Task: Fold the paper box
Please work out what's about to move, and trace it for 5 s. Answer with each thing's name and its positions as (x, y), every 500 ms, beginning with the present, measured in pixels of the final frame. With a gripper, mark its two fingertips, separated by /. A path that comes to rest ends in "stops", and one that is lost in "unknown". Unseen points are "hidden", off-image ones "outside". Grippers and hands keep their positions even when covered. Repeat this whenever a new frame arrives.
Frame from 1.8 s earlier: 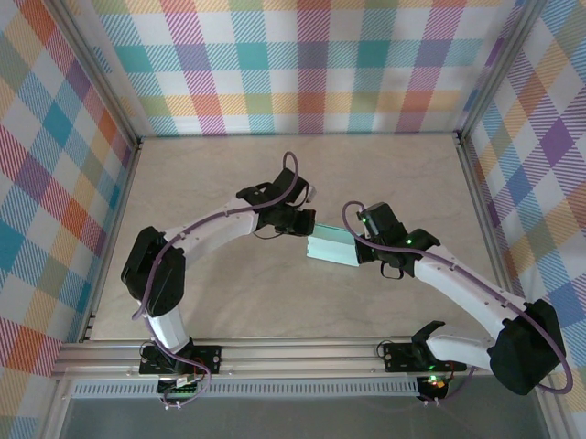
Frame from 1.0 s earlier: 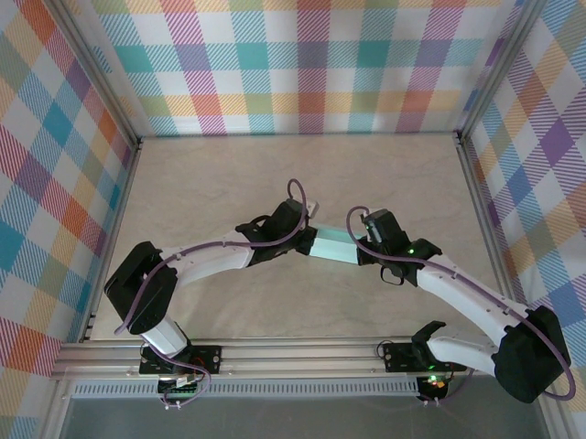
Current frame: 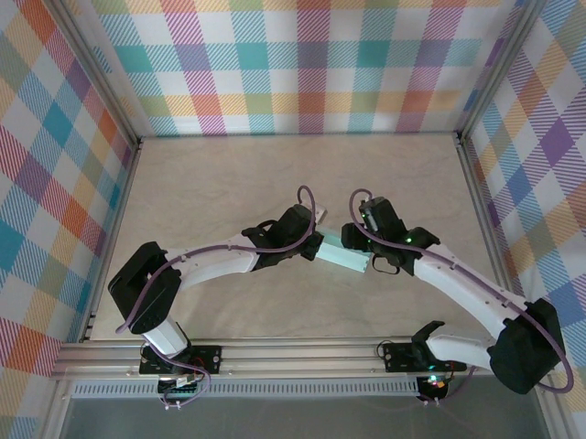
robot's left gripper: (317, 237)/(317, 237) (317, 237)/(317, 237) (314, 239)/(316, 240) (315, 239)/(316, 239) (314, 239)/(317, 240) (311, 240)/(316, 242) (304, 246)/(316, 255) (304, 231)/(319, 234) (314, 233)/(320, 233) (314, 234)/(318, 233) (309, 237)/(317, 236)
robot's right gripper: (347, 233)/(368, 234) (348, 237)/(367, 239) (348, 236)/(370, 240) (370, 240)/(385, 256) (365, 247)/(372, 260) (367, 249)/(370, 255) stops

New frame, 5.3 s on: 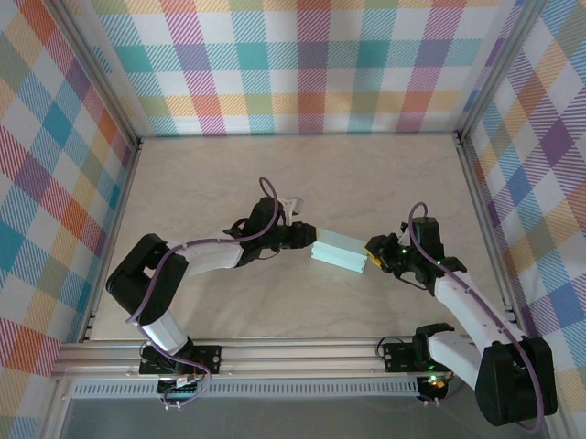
robot's left gripper: (312, 236)/(316, 235) (314, 234)/(317, 234) (315, 232)/(318, 232) (315, 232)/(318, 232) (314, 231)/(317, 231) (313, 231)/(318, 231) (316, 229)/(317, 228) (312, 230)/(321, 230) (300, 225)/(322, 225) (265, 199)/(290, 205) (261, 198)/(287, 208)
robot's right gripper: (365, 248)/(370, 254) (366, 248)/(368, 250) (363, 246)/(370, 253) (366, 249)/(368, 252) (365, 249)/(368, 251) (363, 248)/(368, 254) (365, 248)/(366, 250) (358, 231)/(384, 231) (351, 240)/(376, 223) (350, 253)/(364, 231) (352, 257)/(360, 241)

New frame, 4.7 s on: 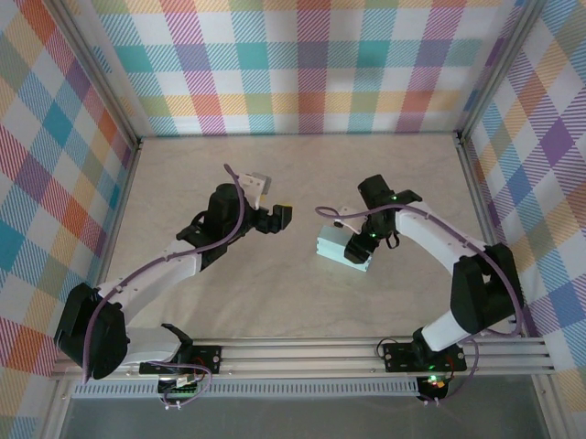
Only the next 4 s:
light blue paper box: (344, 249) (343, 249) (348, 222) (339, 195) (336, 190) stops
robot's left gripper: (263, 197)/(289, 206) (259, 198)/(286, 208) (258, 198)/(285, 207) (253, 204)/(280, 213) (242, 205)/(273, 214) (192, 212)/(226, 212) (189, 225)/(220, 224) (188, 220)/(218, 219) (189, 219)/(219, 218)
robot's right gripper: (350, 255)/(360, 236) (352, 255)/(357, 244) (356, 241)/(361, 230) (345, 195)/(349, 183) (337, 202)/(346, 173) (361, 191)/(390, 174) (386, 211)/(416, 210) stops

